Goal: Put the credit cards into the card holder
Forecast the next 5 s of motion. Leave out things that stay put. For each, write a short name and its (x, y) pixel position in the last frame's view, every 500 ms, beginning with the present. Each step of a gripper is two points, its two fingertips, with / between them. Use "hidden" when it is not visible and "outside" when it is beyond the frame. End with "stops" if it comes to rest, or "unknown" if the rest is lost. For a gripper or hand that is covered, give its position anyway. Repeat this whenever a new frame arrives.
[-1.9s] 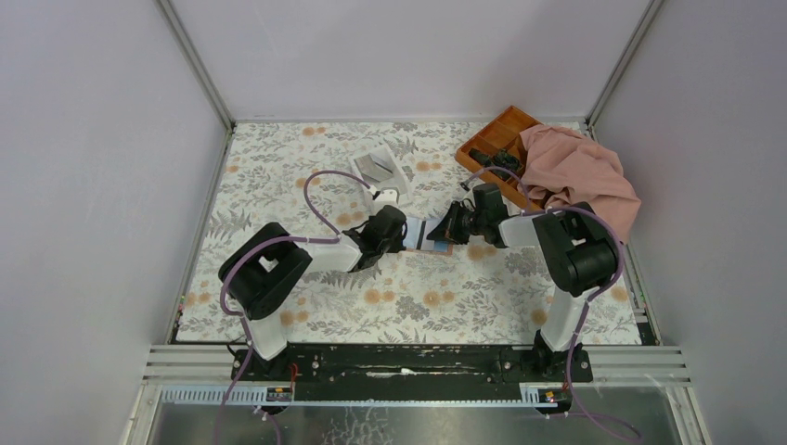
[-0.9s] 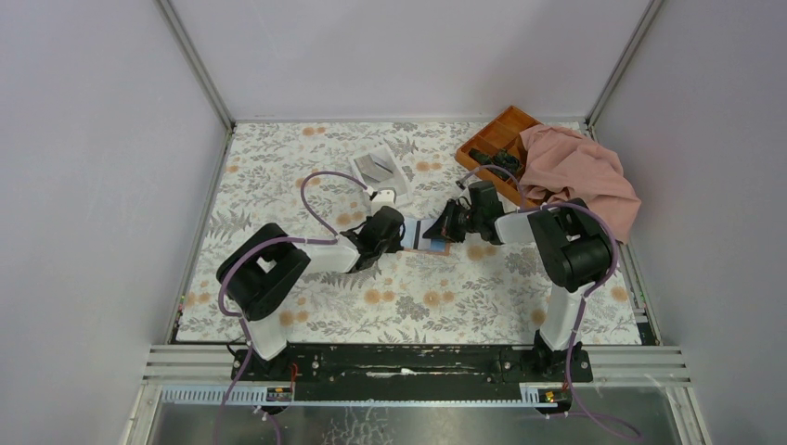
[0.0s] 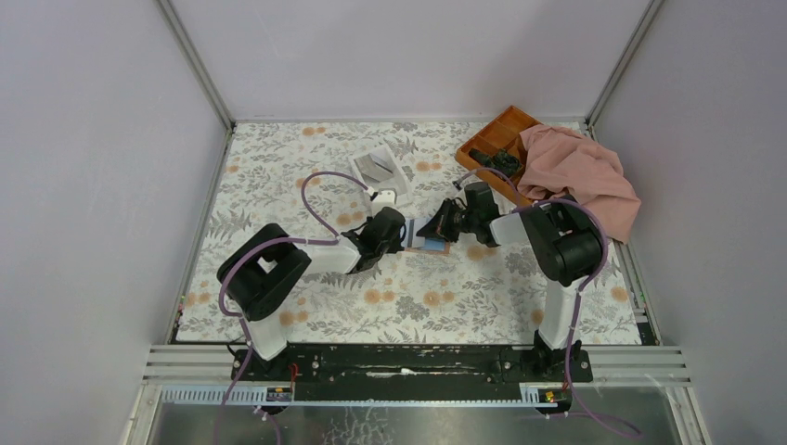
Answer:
brown card holder with blue sleeves: (425, 236) (425, 236) (425, 236) (425, 236) (425, 236) (425, 236) (425, 236) (427, 237) (432, 238) (437, 240) (444, 242)
gray card with black stripe: (418, 232) (416, 232) (414, 232) (414, 232) (413, 232) (413, 232) (413, 232) (417, 234) (423, 237) (429, 238) (436, 240)
robot's left gripper: (396, 239)/(396, 239) (391, 242)/(392, 242) (386, 245)/(388, 245) (389, 245)/(389, 245) (390, 245)/(390, 245) (391, 246)/(391, 246) (391, 246)/(391, 246) (394, 248)/(394, 248) (401, 251)/(401, 251) (407, 252)/(407, 252) (411, 253)/(411, 253)
robot's right gripper: (418, 235)/(418, 235) (417, 235)/(417, 235) (416, 236)/(416, 236) (413, 233)/(420, 236) (411, 232)/(422, 235) (407, 232)/(419, 236) (407, 232)/(420, 236) (410, 232)/(424, 235) (417, 234)/(431, 237) (420, 236)/(437, 239) (433, 236)/(450, 240)

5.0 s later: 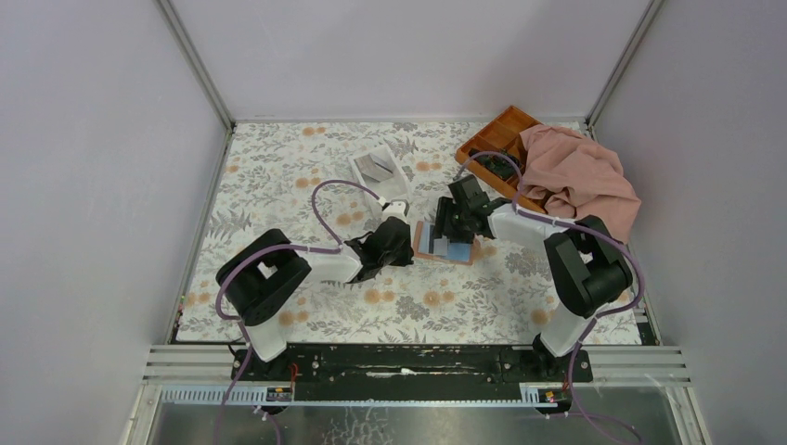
robot's right gripper: (434, 236)/(451, 239) (440, 237)/(457, 240) (440, 238)/(452, 240) (438, 240)/(449, 242) (437, 243)/(448, 245) (440, 243)/(448, 245) (443, 246)/(447, 247) (447, 245)/(448, 245) stops

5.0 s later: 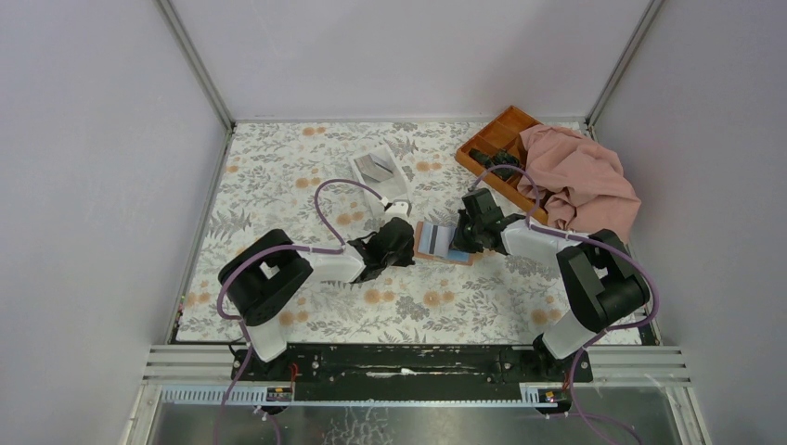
brown card holder with blue sleeves: (445, 242) (449, 240) (449, 239) (449, 238) (448, 237) (440, 241) (431, 246) stops
gray card with black stripe: (437, 240) (439, 237) (438, 237) (436, 236) (434, 236) (427, 239) (418, 244) stops
robot's left gripper: (412, 255)/(412, 255) (416, 252)/(416, 252) (416, 252)/(416, 252) (417, 251)/(417, 251) (417, 252)/(417, 252) (412, 254)/(412, 254) (382, 248)/(390, 248) (339, 210)/(359, 203) (323, 192)/(344, 180) (331, 186)/(350, 173) (348, 184)/(361, 176)
robot's right gripper: (452, 246)/(452, 246) (451, 245)/(451, 245) (449, 242)/(449, 242) (447, 240)/(447, 240) (445, 239)/(445, 239) (444, 236)/(451, 237) (441, 222)/(452, 223) (395, 177)/(408, 176) (371, 161)/(386, 158) stops

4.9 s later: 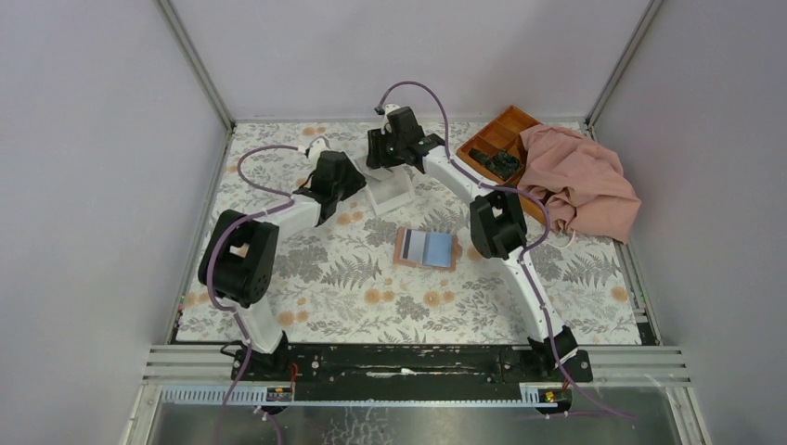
white plastic tray: (385, 183) (386, 185) (385, 187) (388, 200) (387, 209) (381, 214) (375, 215) (373, 215) (370, 215) stops
silver credit card: (381, 171) (382, 172) (383, 174) (386, 183) (383, 191) (375, 197) (369, 198) (364, 199) (361, 200) (357, 201) (354, 202)
robot's left gripper: (347, 184)/(359, 175) (359, 181)/(364, 177) (361, 180)/(363, 179) (365, 193)/(367, 191) (361, 204)/(362, 202) (350, 213)/(351, 211) (346, 215)/(348, 211) (343, 214)/(352, 204) (333, 211)/(342, 200) (329, 214)/(338, 203) (327, 215)/(336, 204)
robot's right gripper: (368, 164)/(382, 161) (368, 163)/(382, 160) (374, 169)/(388, 165) (375, 174)/(388, 170) (370, 181)/(382, 177) (360, 192)/(372, 188) (358, 195)/(370, 189) (353, 193)/(365, 187) (348, 195)/(358, 190) (342, 194)/(349, 190) (346, 193)/(347, 193)

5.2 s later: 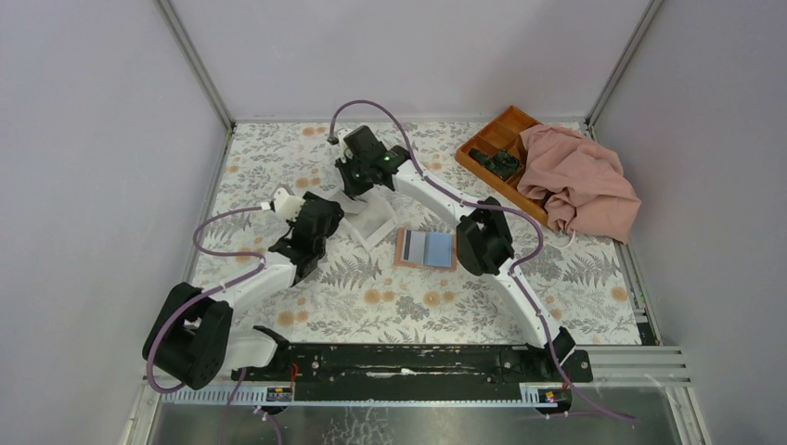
white plastic tray: (365, 215) (364, 215) (365, 214) (365, 212) (362, 209) (359, 207) (357, 206) stops
silver credit card: (353, 202) (353, 198) (376, 206) (403, 227) (418, 254) (414, 261) (415, 266) (418, 268) (418, 262) (417, 250) (419, 244)
robot's left gripper: (327, 214)/(335, 203) (324, 214)/(334, 202) (325, 199)/(337, 186) (364, 207)/(374, 202) (399, 233)/(403, 235) (409, 247)/(413, 250) (414, 255)/(417, 258) (417, 263)/(417, 263) (413, 243)/(413, 243) (416, 237)/(416, 237) (418, 236)/(418, 236)
robot's right gripper: (347, 193)/(347, 193) (355, 187)/(355, 187) (372, 187)/(372, 187) (414, 219)/(414, 219) (428, 253)/(428, 253) (426, 253)/(426, 253) (427, 252)/(427, 252) (429, 251)/(429, 251) (433, 242)/(445, 241) (447, 242)/(447, 242) (448, 248)/(448, 248)

